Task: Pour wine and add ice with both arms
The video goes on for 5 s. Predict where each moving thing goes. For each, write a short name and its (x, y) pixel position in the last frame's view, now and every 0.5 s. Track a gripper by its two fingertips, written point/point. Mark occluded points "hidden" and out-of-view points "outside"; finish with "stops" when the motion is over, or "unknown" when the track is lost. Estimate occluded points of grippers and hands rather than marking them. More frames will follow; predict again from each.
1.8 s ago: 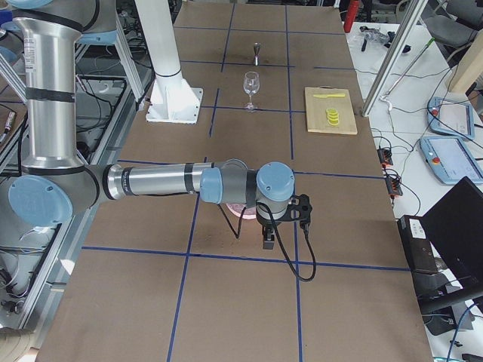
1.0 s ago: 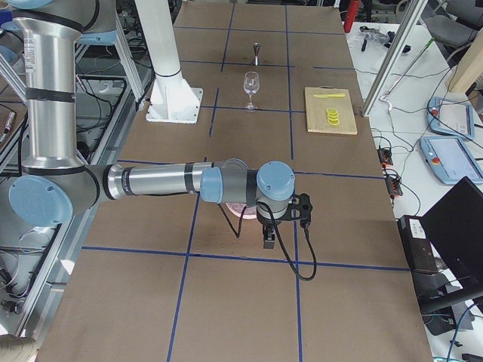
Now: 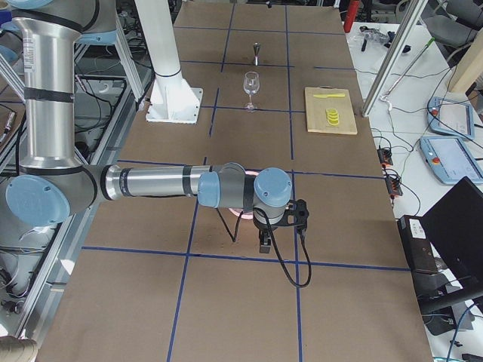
robot's left gripper: (274, 3)/(270, 9) (264, 19)/(260, 23) (252, 26)/(251, 31) (246, 33)/(247, 39) (243, 38)/(243, 44) (246, 41)/(246, 47) (246, 43)/(247, 49) (248, 50)/(248, 56) (250, 50)/(250, 56) stops

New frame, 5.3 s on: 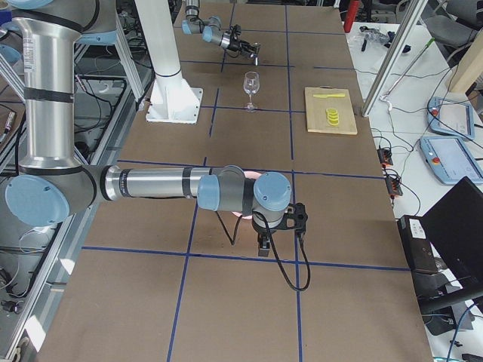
steel jigger: (257, 54) (257, 54) (257, 54) (257, 54) (258, 51) (259, 49) (265, 41) (272, 32) (273, 32) (274, 32) (272, 36)
robot's left gripper: (255, 51)/(256, 57) (257, 52)/(258, 58) (258, 53)/(259, 59) (259, 54)/(259, 59) (259, 55)/(260, 58) (261, 52)/(261, 54) (268, 45)/(269, 46) (276, 34)/(276, 35) (278, 32)/(278, 34) (279, 32)/(279, 34) (279, 36)/(279, 39)
robot's right gripper: (263, 222)/(262, 249) (263, 222)/(262, 249) (263, 222)/(262, 249) (262, 222)/(262, 249) (262, 222)/(261, 249) (262, 222)/(261, 249) (261, 223)/(259, 250) (260, 223)/(259, 250) (261, 222)/(259, 249) (264, 219)/(264, 246) (271, 206)/(273, 233)

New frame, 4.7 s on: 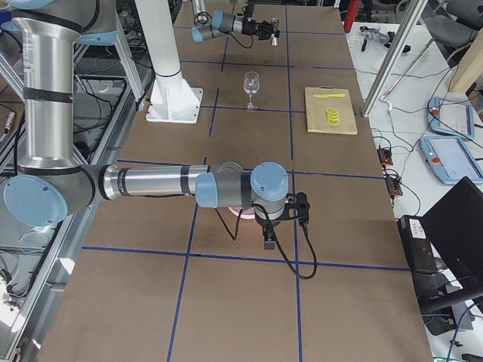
steel jigger: (275, 32) (270, 39) (265, 46) (261, 52) (256, 57) (256, 58) (256, 57) stops
robot's left gripper: (279, 34)/(279, 36) (278, 39)/(277, 41) (270, 49)/(269, 51) (265, 56)/(263, 60) (261, 63)/(260, 66) (261, 62)/(260, 66) (262, 56)/(261, 60) (261, 57)/(260, 61) (260, 55)/(259, 60) (261, 53)/(260, 57) (261, 51)/(260, 55)
robot's right gripper: (267, 215)/(269, 242) (269, 202)/(271, 228) (266, 195)/(266, 220) (267, 190)/(267, 216) (267, 185)/(267, 210) (266, 182)/(266, 207) stops

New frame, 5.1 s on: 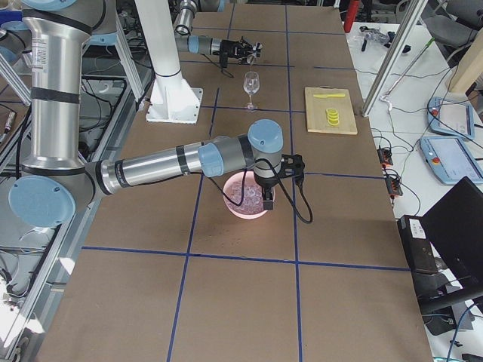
steel jigger: (254, 54) (254, 53) (255, 50) (258, 44) (260, 39) (262, 34) (264, 29) stops
robot's left gripper: (261, 52)/(260, 55) (260, 52)/(259, 56) (260, 50)/(259, 54) (262, 46)/(261, 50) (266, 39)/(265, 43) (268, 31)/(268, 34) (268, 28)/(267, 32) stops
robot's right gripper: (267, 182)/(268, 206) (267, 182)/(268, 206) (266, 182)/(268, 206) (268, 182)/(269, 205) (269, 180)/(271, 203) (270, 180)/(272, 203) (266, 180)/(266, 201) (260, 177)/(259, 197) (256, 179)/(254, 197) (252, 181)/(251, 197) (251, 185)/(250, 199)

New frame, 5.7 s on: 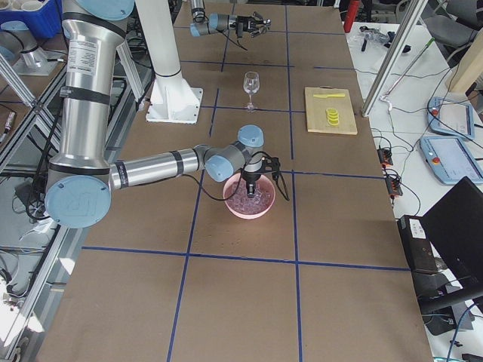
steel jigger: (265, 26) (265, 29) (264, 31) (263, 34) (263, 38) (262, 41) (262, 44) (262, 47) (262, 48) (261, 50) hidden
clear ice cube: (251, 196) (252, 192) (254, 188) (255, 185) (257, 180) (261, 169) (266, 159) (270, 149) (274, 141) (275, 136) (273, 127)
robot's left gripper: (269, 26)/(269, 29) (269, 26)/(269, 30) (269, 28)/(268, 32) (268, 34)/(267, 37) (266, 39)/(265, 42) (265, 45)/(264, 47) (265, 47)/(264, 49) (265, 50)/(264, 51) stops
robot's right gripper: (250, 190)/(250, 196) (251, 186)/(251, 192) (253, 181)/(254, 187) (255, 179)/(255, 186) (256, 176)/(256, 183) (257, 168)/(258, 175) (265, 156)/(265, 163) (274, 139)/(274, 147) (278, 130)/(278, 138) (279, 129)/(278, 136) (278, 118)/(277, 126)

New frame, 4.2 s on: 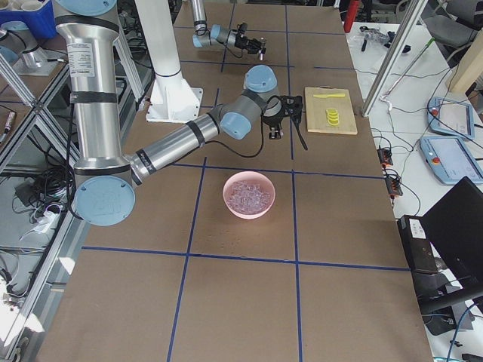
clear ice cube: (275, 138) (275, 135) (272, 122) (270, 108) (267, 98) (266, 95) (263, 94) (260, 89) (256, 85) (253, 81) (251, 78)
robot's left gripper: (265, 52)/(264, 53) (265, 52)/(264, 54) (265, 51)/(263, 55) (264, 51)/(262, 57) (263, 50)/(259, 58) (259, 44)/(253, 52) (250, 44)/(243, 50) (240, 41)/(233, 44) (243, 35)/(237, 38) (254, 30)/(249, 33) (264, 23)/(260, 29)
robot's right gripper: (279, 130)/(278, 137) (278, 127)/(278, 135) (277, 112)/(276, 120) (273, 96)/(272, 104) (270, 89)/(270, 96) (268, 86)/(268, 94) (265, 85)/(265, 92) (263, 86)/(263, 93) (258, 81)/(258, 88) (254, 73)/(254, 80) (251, 69)/(250, 75)

